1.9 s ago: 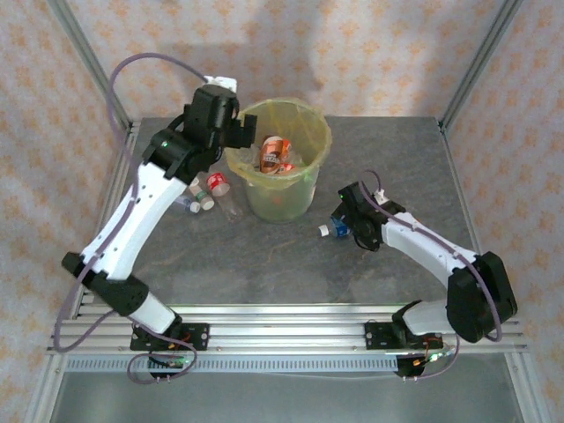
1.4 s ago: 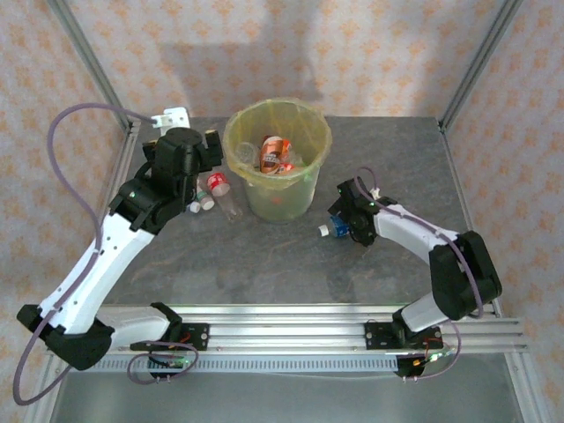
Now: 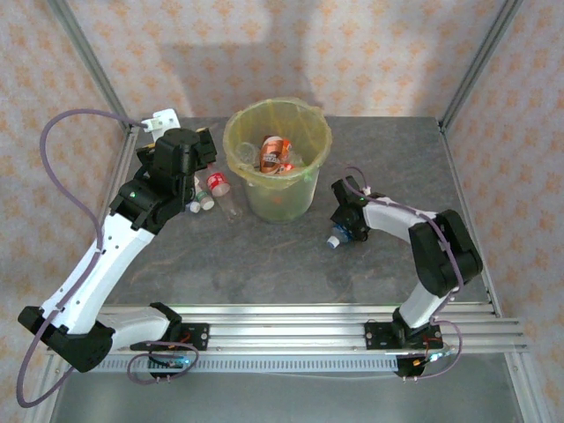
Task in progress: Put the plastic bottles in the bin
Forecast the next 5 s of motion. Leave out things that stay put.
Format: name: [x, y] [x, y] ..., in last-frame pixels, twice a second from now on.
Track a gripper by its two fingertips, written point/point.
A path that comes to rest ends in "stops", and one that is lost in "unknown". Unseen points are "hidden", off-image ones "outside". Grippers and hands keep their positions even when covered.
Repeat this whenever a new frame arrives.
clear bottle with blue label: [352, 224] [352, 209] [347, 178] [321, 140] [296, 130] [280, 136] [264, 141] [259, 146] [260, 150] [262, 154] [258, 156]
robot's left gripper: [156, 144]/[197, 133] [151, 149]/[190, 134] [131, 166]/[167, 144] [130, 171]/[164, 147] stops
robot's right gripper: [342, 219]/[357, 229] [341, 211]/[357, 221] [343, 168]/[359, 178] [313, 123]/[329, 133] [276, 109]/[292, 118] [255, 119]/[272, 126] [249, 135]/[267, 141] [240, 136]/[267, 143] [249, 131]/[276, 137] [243, 134]/[267, 139] [236, 133]/[263, 137]

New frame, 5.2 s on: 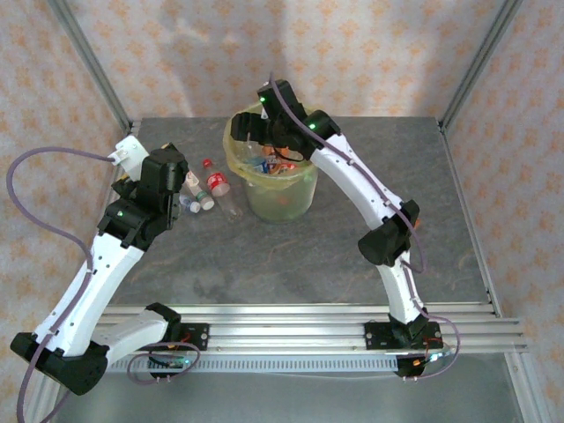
bottle with orange label and cap: [389, 214] [389, 214] [389, 214] [389, 214] [389, 214] [389, 214] [389, 214] [388, 215] [384, 219] [370, 226] [361, 226]
robot's right gripper: [236, 130]/[262, 133] [247, 138]/[264, 139] [254, 149]/[272, 149] [266, 120]/[297, 119] [371, 145]/[406, 157] [389, 181]/[420, 197] [385, 192]/[413, 206] [379, 193]/[406, 207] [372, 199]/[397, 215] [357, 209]/[382, 225] [346, 216]/[372, 228]

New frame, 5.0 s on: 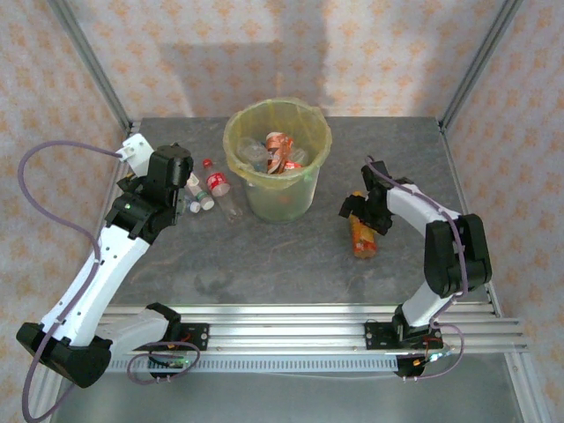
bottle with orange label and cap: [361, 226] [358, 227] [363, 206] [350, 167] [326, 117] [293, 114] [283, 137] [289, 148] [295, 150] stops
robot's left gripper: [133, 173]/[167, 151] [132, 173]/[167, 151] [132, 173]/[167, 151] [134, 174]/[168, 151] [135, 174]/[169, 152] [133, 174]/[167, 152] [133, 174]/[167, 152] [133, 174]/[167, 151] [133, 175]/[167, 152] [134, 183]/[164, 161] [141, 203]/[163, 179]
robot's right gripper: [346, 216]/[372, 228] [348, 222]/[365, 230] [354, 211]/[367, 217] [361, 154]/[374, 163] [315, 109]/[328, 115] [283, 99]/[296, 105] [274, 138]/[287, 142] [276, 131]/[301, 140] [285, 108]/[312, 113] [280, 119]/[315, 123] [292, 126]/[330, 129]

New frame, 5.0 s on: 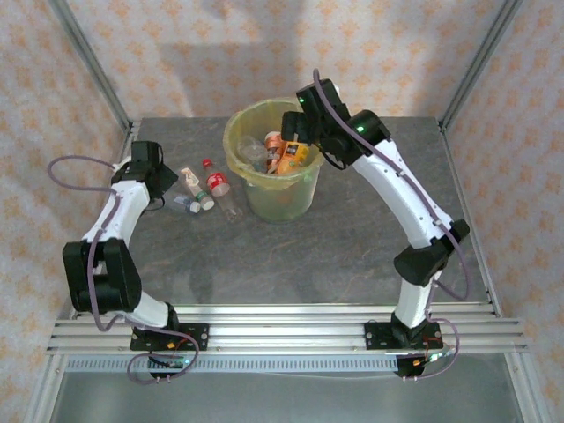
slim clear bottle with white cap: [175, 200] [175, 200] [173, 201] [172, 203] [167, 198] [158, 185] [203, 145] [244, 115] [271, 129] [280, 138] [281, 140]
robot's left gripper: [140, 202]/[163, 179] [153, 209]/[173, 187] [156, 214]/[174, 192] [157, 211]/[168, 196] [155, 209]/[166, 195] [139, 184]/[153, 172] [176, 122]/[196, 116] [240, 104]/[260, 103] [266, 117]/[286, 119] [266, 127]/[293, 136] [265, 123]/[288, 131]
robot's right gripper: [292, 126]/[329, 129] [296, 130]/[333, 134] [295, 129]/[332, 133] [295, 130]/[332, 134] [297, 133]/[334, 138] [306, 133]/[343, 140] [313, 136]/[349, 144] [325, 139]/[361, 149] [335, 144]/[371, 156] stops

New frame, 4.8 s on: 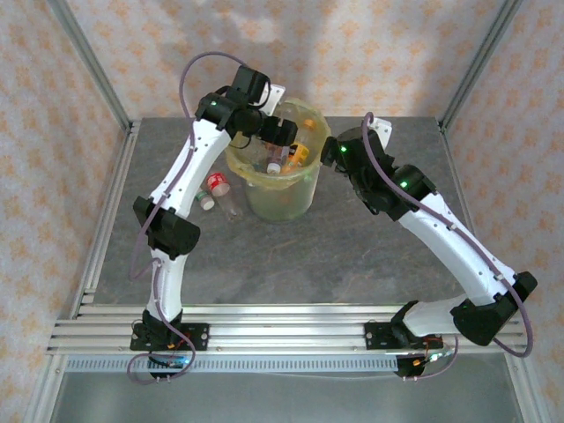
robot's left gripper: [265, 126]/[291, 134] [269, 123]/[289, 130] [271, 127]/[289, 133] [260, 115]/[292, 124] [170, 116]/[211, 112] [142, 169]/[174, 153] [166, 183]/[194, 169] [173, 187]/[199, 174] [174, 190]/[196, 177] [174, 196]/[195, 184] [177, 193]/[192, 184]

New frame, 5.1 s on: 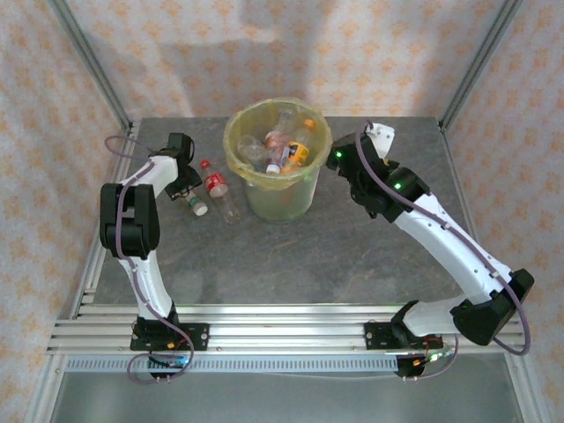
small bottle with green neck band: [189, 194] [177, 161] [209, 119] [243, 110] [252, 116] [252, 124] [255, 130] stops
robot's left gripper: [177, 193]/[191, 184] [162, 156]/[179, 149] [195, 110]/[214, 108] [237, 98]/[255, 99] [247, 106]/[264, 109] [246, 111]/[263, 118] [243, 113]/[268, 124] [247, 114]/[265, 121] [248, 116]/[265, 121] [222, 98]/[253, 100] [159, 120]/[201, 113]

